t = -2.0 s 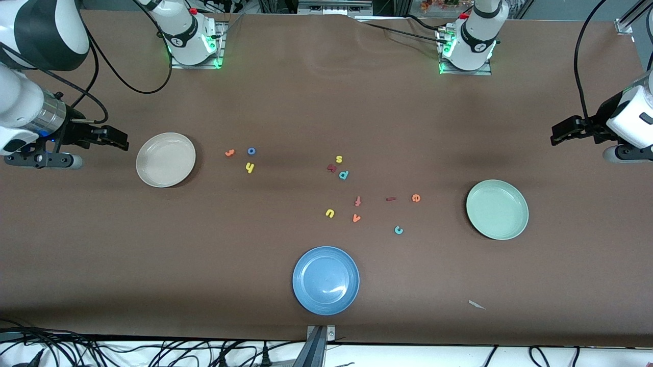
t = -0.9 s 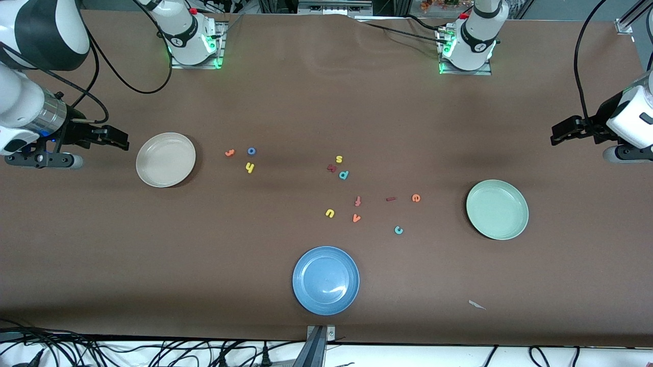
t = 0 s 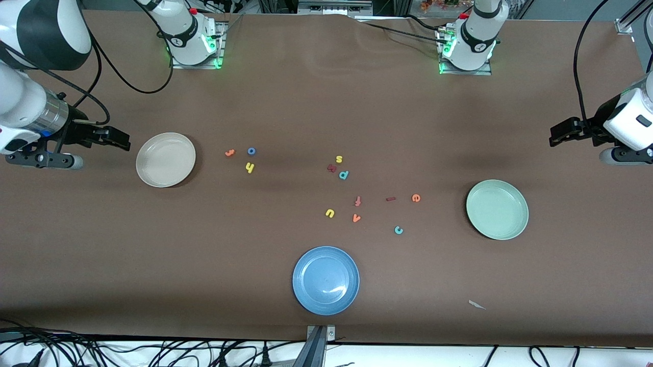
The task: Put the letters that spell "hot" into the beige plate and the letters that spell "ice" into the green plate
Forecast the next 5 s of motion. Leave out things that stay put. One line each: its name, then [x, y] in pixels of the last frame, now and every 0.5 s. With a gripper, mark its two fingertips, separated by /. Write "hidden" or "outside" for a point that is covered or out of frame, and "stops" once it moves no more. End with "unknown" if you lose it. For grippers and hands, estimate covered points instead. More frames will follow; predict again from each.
robot's left gripper: [551, 143]/[591, 142] [546, 145]/[586, 145] [525, 151]/[563, 153] [495, 165]/[531, 168] [461, 182]/[494, 184] [439, 194]/[469, 197] [419, 200]/[447, 202] [410, 199]/[437, 202] [404, 198]/[430, 201] [403, 198]/[426, 200] [403, 198]/[422, 200]
robot's right gripper: [93, 145]/[128, 148] [95, 145]/[130, 147] [133, 148]/[165, 154] [166, 154]/[196, 163] [188, 152]/[215, 161] [192, 152]/[219, 161] [194, 152]/[220, 160] [196, 151]/[222, 159] [199, 151]/[224, 159] [205, 153]/[229, 160] [211, 152]/[234, 159]

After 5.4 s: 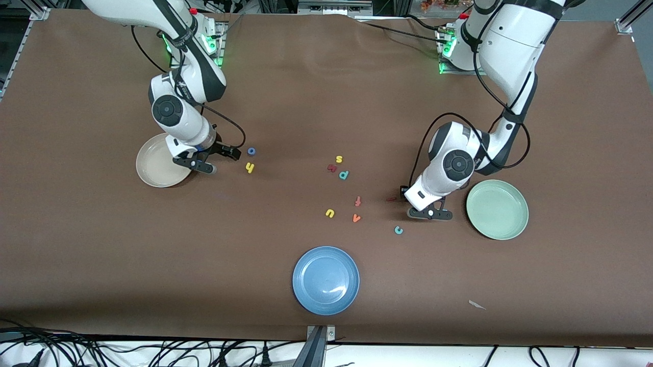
robot's left gripper: [406, 198]/[420, 200] [409, 198]/[420, 200] [411, 199]/[419, 200] [420, 197]/[429, 198] [451, 199]/[460, 200] [488, 199]/[497, 202] [492, 197]/[512, 205] [476, 199]/[503, 207] [445, 200]/[473, 203] [415, 202]/[442, 201] [393, 203]/[419, 198]
robot's right gripper: [213, 151]/[236, 158] [216, 152]/[238, 158] [221, 154]/[240, 159] [224, 155]/[239, 159] [224, 154]/[238, 158] [227, 155]/[235, 157] [228, 156]/[233, 157] [228, 155]/[233, 156] [218, 153]/[223, 155] [173, 164]/[179, 165] [163, 171]/[171, 171]

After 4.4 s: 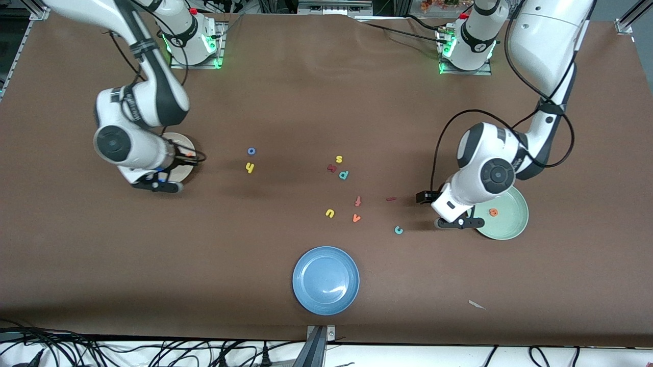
robot's left gripper: [422, 201]/[449, 201] [398, 203]/[424, 199] [384, 201]/[408, 195] [380, 197]/[400, 193] [380, 196]/[397, 192] [382, 196]/[395, 193] [384, 196]/[394, 194] [385, 196]/[394, 194] [385, 196]/[394, 194] [389, 197]/[406, 193] [395, 197]/[416, 199]
robot's right gripper: [184, 161]/[191, 162] [162, 171]/[168, 171] [154, 173]/[176, 172] [182, 165]/[207, 166] [214, 157]/[238, 159] [233, 152]/[256, 155] [236, 150]/[259, 154] [237, 150]/[259, 154] [237, 151]/[259, 154] [244, 150]/[264, 152] [246, 152]/[259, 153]

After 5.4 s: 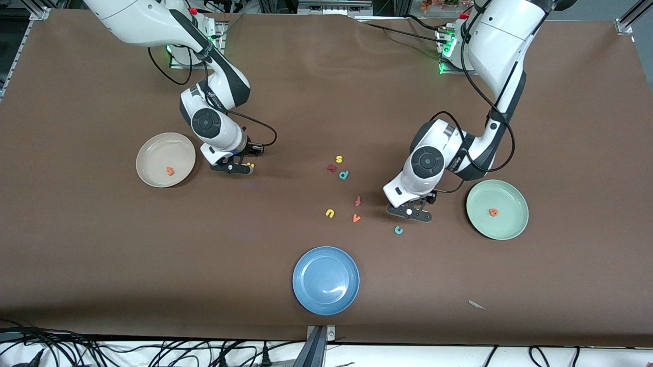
robot's left gripper: [395, 195]/[419, 201] [394, 194]/[419, 201] [391, 199]/[415, 206] [391, 199]/[414, 211] [392, 197]/[414, 211] [392, 196]/[414, 210] [392, 197]/[409, 208] [394, 198]/[405, 206] [395, 199]/[402, 204] [397, 201]/[399, 202] [401, 205]/[403, 206]
robot's right gripper: [247, 152]/[257, 153] [248, 152]/[255, 153] [238, 152]/[245, 153] [196, 161]/[204, 161] [168, 168]/[176, 167] [159, 173]/[177, 170] [192, 167]/[219, 169] [227, 166]/[252, 172] [242, 162]/[263, 168] [242, 164]/[259, 168] [241, 165]/[256, 169]

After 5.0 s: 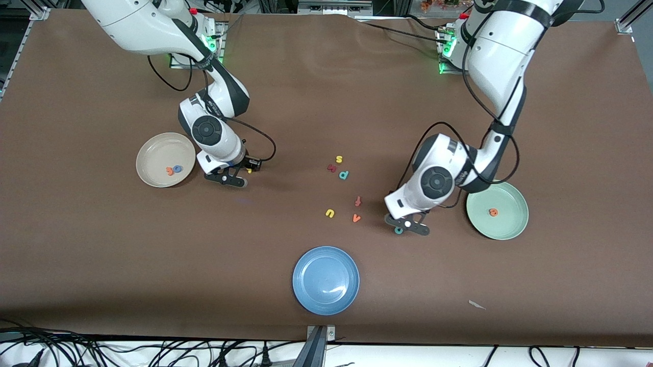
yellow letter h: [250, 167] [250, 167] [237, 168] hidden hidden hidden hidden [172, 165] stops
robot's left gripper: [401, 205]/[404, 206] [438, 197]/[441, 197] [478, 195]/[481, 195] [484, 192]/[490, 193] [476, 196]/[501, 201] [448, 201]/[475, 204] [415, 212]/[442, 212] [403, 225]/[429, 220] [393, 226]/[418, 221] [391, 230]/[417, 224] [390, 233]/[416, 227]
robot's right gripper: [241, 165]/[256, 169] [246, 167]/[253, 168] [232, 166]/[239, 168] [182, 169]/[190, 170] [166, 166]/[174, 165] [169, 166]/[176, 166] [158, 170]/[178, 167] [124, 171]/[155, 170] [111, 173]/[144, 172] [89, 162]/[124, 163] [88, 160]/[123, 161]

